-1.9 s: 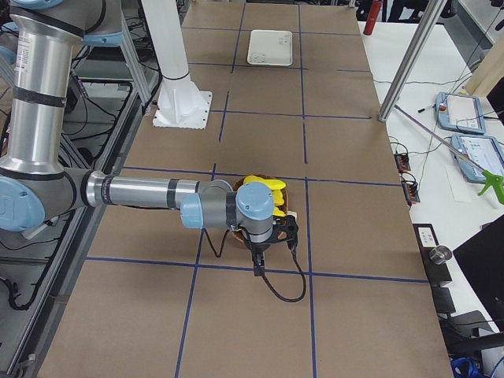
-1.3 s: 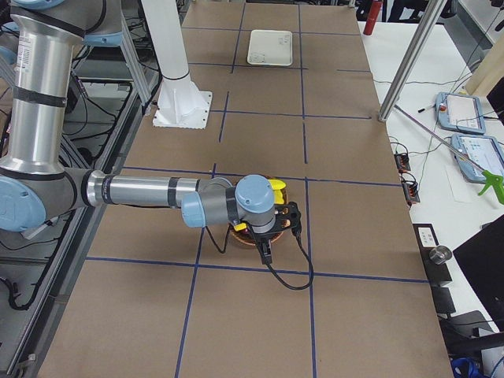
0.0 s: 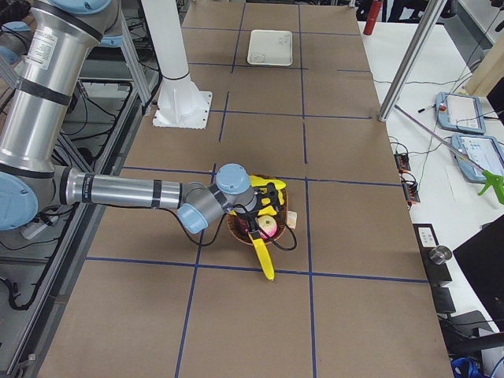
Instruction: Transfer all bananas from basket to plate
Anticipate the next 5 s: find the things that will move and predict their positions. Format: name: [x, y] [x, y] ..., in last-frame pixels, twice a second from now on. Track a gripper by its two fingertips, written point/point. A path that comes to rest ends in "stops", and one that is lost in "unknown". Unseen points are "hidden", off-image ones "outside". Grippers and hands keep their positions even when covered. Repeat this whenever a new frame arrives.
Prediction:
yellow banana: [262, 255] [266, 274] [266, 276] [266, 276] [266, 276] [266, 276] [266, 276] [266, 276] [269, 273] [274, 267] [281, 253]
robot's right gripper: [252, 211]/[258, 234] [251, 213]/[257, 235] [251, 232]/[253, 255] [260, 243]/[250, 266] [266, 253]/[249, 272] [269, 258]/[250, 275] [267, 255]/[249, 271] [267, 255]/[251, 269] [273, 256]/[259, 267] [272, 252]/[265, 258] [268, 243]/[262, 251]

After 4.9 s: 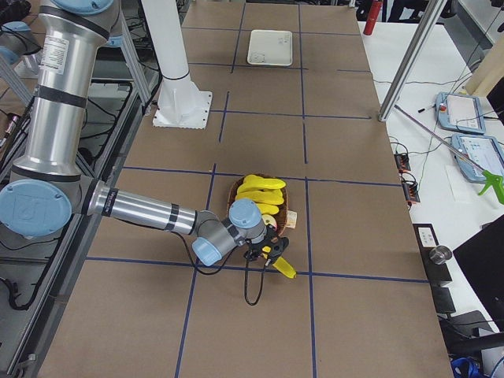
yellow banana: [278, 262] [291, 224] [304, 185] [314, 149] [311, 120] [306, 96] [295, 81] [286, 72] [286, 68] [285, 65] [285, 64]
robot's left gripper: outside/[267, 1] outside/[268, 0] outside [292, 2]/[285, 6] [295, 18]/[292, 20] [293, 37]/[292, 37] [299, 44]/[298, 44] [299, 53]/[299, 52] [292, 61]/[291, 61] [289, 65]/[288, 65] [288, 67]/[288, 67]
robot's right gripper: [267, 246]/[261, 254] [274, 221]/[271, 231] [289, 181]/[288, 191] [295, 145]/[296, 154] [295, 114]/[296, 122] [291, 91]/[292, 100] [279, 79]/[280, 87] [271, 68]/[272, 76] [271, 62]/[272, 70] stops

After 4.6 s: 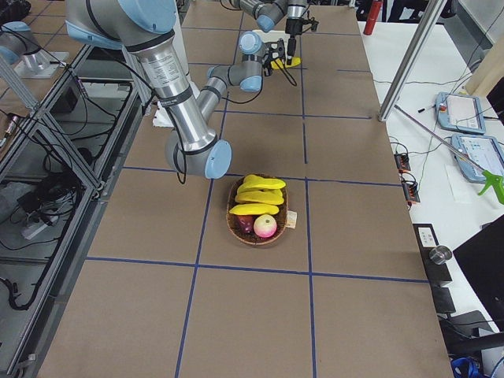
yellow banana: [285, 64] [285, 63] [285, 63] [286, 62] [288, 61] [291, 59] [295, 47] [293, 35] [285, 27] [278, 21] [274, 27]
robot's left gripper: [289, 66]/[288, 66] [288, 66]/[288, 67] [288, 66]/[288, 66] [288, 66]/[287, 66] [287, 67]/[286, 67] [291, 63]/[291, 63] [299, 50]/[300, 50] [296, 33]/[297, 34] [289, 25]/[289, 26] [283, 20]/[282, 22] [279, 21]/[278, 24]
robot's right gripper: [270, 61]/[271, 69] [270, 62]/[271, 69] [270, 56]/[271, 74] [271, 53]/[273, 73] [274, 53]/[275, 73] [277, 56]/[278, 76] [278, 64]/[277, 83] [286, 88]/[284, 106] [287, 123]/[289, 141] [285, 155]/[291, 174] [283, 176]/[293, 196]

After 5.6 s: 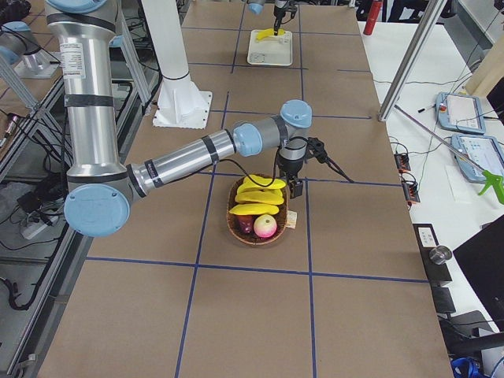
yellow banana: [261, 185] [261, 185] [261, 185] [261, 185] [261, 185] [261, 185] [261, 185] [260, 184] [260, 181] [262, 167] [265, 152]
robot's left gripper: [276, 34]/[275, 36] [281, 32]/[278, 38] [288, 23]/[284, 30] stops
robot's right gripper: [282, 177]/[292, 197] [282, 177]/[292, 196] [281, 164]/[288, 184] [270, 156]/[273, 176] [259, 161]/[261, 178] [249, 172]/[251, 188] [247, 176]/[249, 190] [248, 180]/[249, 192] [248, 183]/[249, 190] [249, 175]/[250, 181] [255, 151]/[256, 158]

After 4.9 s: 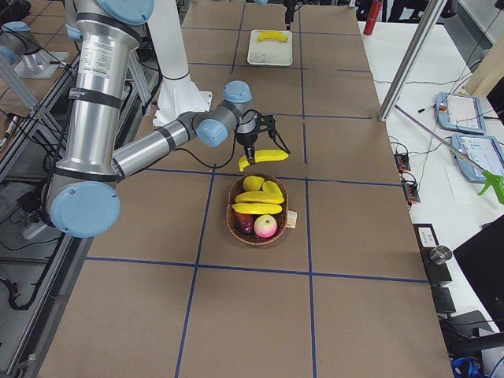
yellow banana: [263, 158] [269, 136] [275, 114] [282, 92] [281, 83] [279, 74] [279, 69] [279, 69] [279, 69] [279, 69] [285, 64]
robot's left gripper: [290, 24]/[287, 31] [291, 29]/[289, 35] [292, 34]/[293, 37] [288, 47]/[290, 46] [286, 56]/[287, 54] [282, 66]/[283, 64] [278, 72]/[280, 71] [278, 75]/[279, 75] [279, 75]/[279, 75] [279, 75]/[280, 74] [282, 73]/[283, 73]
robot's right gripper: [252, 158]/[253, 165] [268, 129]/[269, 136] [271, 106]/[271, 113] [268, 91]/[269, 99] [265, 78]/[266, 86] [265, 71]/[266, 79] [265, 68]/[266, 75] [265, 68]/[266, 75] [265, 67]/[266, 75] [265, 61]/[265, 80] [266, 69]/[266, 87]

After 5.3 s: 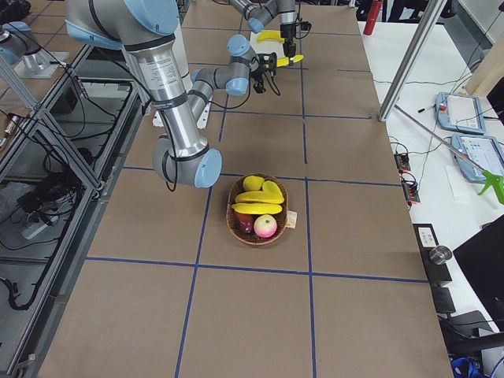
yellow banana: [288, 61] [283, 54] [277, 46] [273, 41] stops
robot's left gripper: [288, 66]/[290, 67] [290, 53]/[293, 54] [279, 45]/[282, 47] [276, 41]/[279, 44] [277, 39]/[280, 44] [281, 30]/[284, 37] [285, 34]/[287, 40] [284, 39]/[285, 45] stops
robot's right gripper: [265, 72]/[264, 90] [268, 80]/[265, 97] [275, 86]/[271, 102] [275, 88]/[272, 104] [275, 88]/[272, 104] [278, 91]/[275, 107] [272, 114]/[274, 129] [260, 142]/[264, 158] [254, 164]/[256, 181] [254, 178]/[255, 195] [253, 182]/[254, 200]

